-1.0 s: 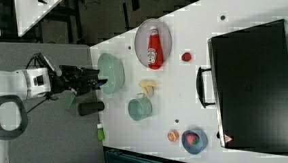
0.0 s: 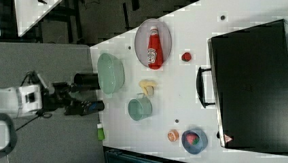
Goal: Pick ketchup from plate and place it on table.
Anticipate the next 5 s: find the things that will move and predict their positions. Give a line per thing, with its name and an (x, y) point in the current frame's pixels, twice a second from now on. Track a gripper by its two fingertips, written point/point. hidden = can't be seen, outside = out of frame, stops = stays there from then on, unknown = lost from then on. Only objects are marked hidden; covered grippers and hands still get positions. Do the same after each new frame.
red ketchup bottle: (155, 50) (155, 50) (155, 50) (155, 50) (155, 49) (155, 49) (153, 49) (140, 48) (127, 47) (121, 51) (141, 75)
black robot gripper: (103, 106)/(88, 87) (119, 92)/(105, 80) (135, 78)/(122, 73) (146, 66)/(134, 65) (153, 58)/(142, 58) (159, 57)/(150, 57) (164, 56)/(157, 56) (151, 56)/(144, 57) (138, 56)/(131, 57) (132, 61)/(124, 62) (150, 87)/(143, 86)

